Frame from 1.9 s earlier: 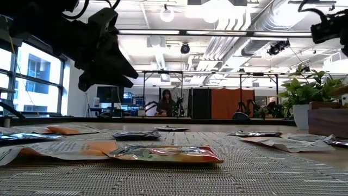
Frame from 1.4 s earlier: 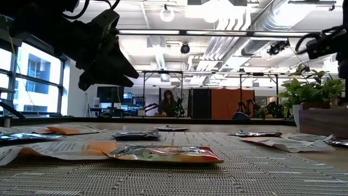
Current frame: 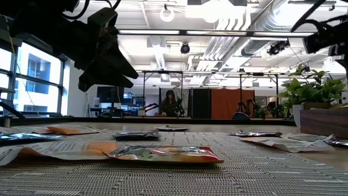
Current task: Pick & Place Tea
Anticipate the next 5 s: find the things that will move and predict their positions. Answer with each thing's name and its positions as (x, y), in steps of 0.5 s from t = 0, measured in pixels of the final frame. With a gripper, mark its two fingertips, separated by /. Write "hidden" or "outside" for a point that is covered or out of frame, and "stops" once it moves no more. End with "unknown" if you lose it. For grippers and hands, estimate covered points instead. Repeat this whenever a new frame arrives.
Mango Magic tea packet: (165, 154) (165, 154) (165, 154) (165, 154) (165, 154) (165, 154) (167, 154) (171, 154) (177, 150) (185, 140) (189, 136)
robot's left gripper: (133, 85)/(137, 77) (133, 85)/(138, 76) (133, 85)/(138, 76) (133, 85)/(137, 77) (132, 86)/(136, 77) (125, 80)/(124, 65) (133, 103)/(137, 83) (137, 92)/(149, 70) (131, 99)/(145, 80) (125, 107)/(142, 87) (146, 126)/(166, 107)
robot's right gripper: outside (335, 112)/(335, 112) (334, 99)/(334, 99) (328, 101)/(328, 101) (267, 81)/(266, 81) (216, 66)/(207, 75) (229, 138)/(218, 138) (227, 156)/(226, 155) (206, 123)/(206, 123) (226, 164)/(226, 164) (227, 165)/(227, 165)

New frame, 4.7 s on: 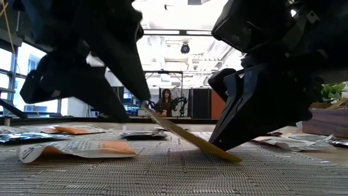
Mango Magic tea packet: (188, 137) (190, 136) (182, 137) (182, 122) (177, 99) (171, 97) (173, 97) (176, 106) (232, 98) (313, 78) (326, 89)
robot's left gripper: (126, 124)/(146, 106) (140, 128)/(159, 110) (157, 120)/(157, 119) (159, 114)/(159, 114) (164, 73)/(164, 73) (161, 77)/(161, 77) (162, 77)/(162, 77) (168, 75)/(168, 74) (165, 73)/(170, 70) stops
robot's right gripper: (227, 165)/(227, 165) (226, 165)/(226, 165) (213, 154)/(213, 154) (220, 123)/(214, 121) (194, 74)/(191, 78) (173, 55)/(172, 62) (176, 59)/(174, 63) (186, 78)/(186, 79) (236, 73)/(236, 73) (328, 61)/(328, 61) (325, 70)/(325, 70)

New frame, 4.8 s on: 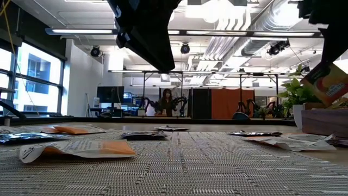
Mango Magic tea packet: (325, 83) (328, 96) (333, 106) (333, 101) (333, 101) (337, 105) stops
wooden tea box: (326, 121) (326, 121) (326, 121) (329, 121) (329, 121) (332, 121) stops
robot's left gripper: (166, 72)/(172, 70) (166, 72)/(172, 70) (165, 73)/(171, 70) (165, 73)/(171, 70) (165, 73)/(171, 70) (165, 73)/(172, 69) (165, 73)/(172, 69) (164, 74)/(171, 69) (165, 73)/(171, 69) (186, 60)/(194, 53) (234, 9)/outside
robot's right gripper: (324, 65)/(324, 65) (323, 76)/(323, 76) (331, 87)/(331, 87) outside outside (346, 111)/(346, 111) (340, 110)/(340, 110) (326, 82)/(326, 82) (331, 91)/(328, 86) stops

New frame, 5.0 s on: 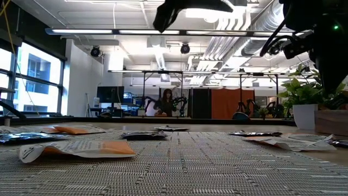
robot's left gripper: (234, 9)/outside outside outside (223, 18)/(230, 5) (164, 46)/(170, 44) (164, 60)/(168, 59) (164, 69)/(168, 68) (164, 69)/(169, 68) (168, 67)/(173, 66) stops
robot's right gripper: (329, 92)/(325, 87) (327, 94)/(324, 89) (330, 95)/(326, 90) (330, 95)/(326, 90) (329, 95)/(325, 90) (327, 96)/(323, 91) (336, 97)/(331, 93) (343, 97)/(337, 94) (338, 95)/(332, 91) (344, 102)/(338, 98) (342, 103)/(341, 102)

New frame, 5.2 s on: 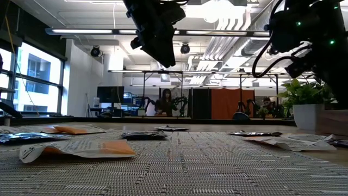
Mango Magic tea packet: (338, 107) (337, 93) (337, 96) (338, 102) (339, 106) stops
dark foil tea packet: (256, 134) (256, 134) (256, 134) (256, 134) (256, 134) (256, 134) (255, 134) (253, 134) (249, 132) (248, 131) (252, 133)
robot's left gripper: (168, 67)/(173, 65) (168, 67)/(173, 66) (168, 67)/(172, 66) (169, 67)/(173, 66) (166, 64)/(170, 62) (134, 44)/(138, 42) (109, 41)/(111, 40) (125, 82)/(128, 77) (124, 94)/(127, 90) stops
robot's right gripper: (346, 102)/(345, 101) (336, 78)/(336, 78) (344, 77)/(344, 77) outside outside (305, 40)/(296, 48) (268, 81)/(262, 86) (241, 126)/(235, 125) (241, 145)/(237, 143) (232, 107)/(232, 107) (240, 87)/(238, 87)

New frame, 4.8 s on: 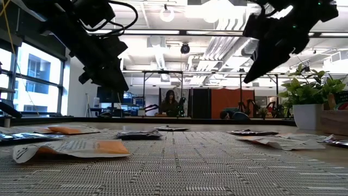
dark foil tea packet: (252, 133) (252, 133) (246, 133) (248, 131) (294, 86) hidden hidden hidden hidden hidden hidden
robot's left gripper: (124, 91)/(128, 89) (124, 92)/(129, 89) (124, 92)/(129, 90) (124, 92)/(129, 90) (124, 92)/(129, 90) (124, 92)/(129, 90) (124, 93)/(128, 90) (124, 93)/(128, 90) (124, 93)/(128, 90) (124, 93)/(128, 90) (140, 105)/(145, 101)
robot's right gripper: (244, 82)/(244, 82) (241, 119)/(236, 116) (247, 141)/(241, 139) (244, 136)/(244, 136) (282, 85)/(282, 85) outside outside outside outside (281, 75)/(282, 75) (195, 80)/(196, 83)

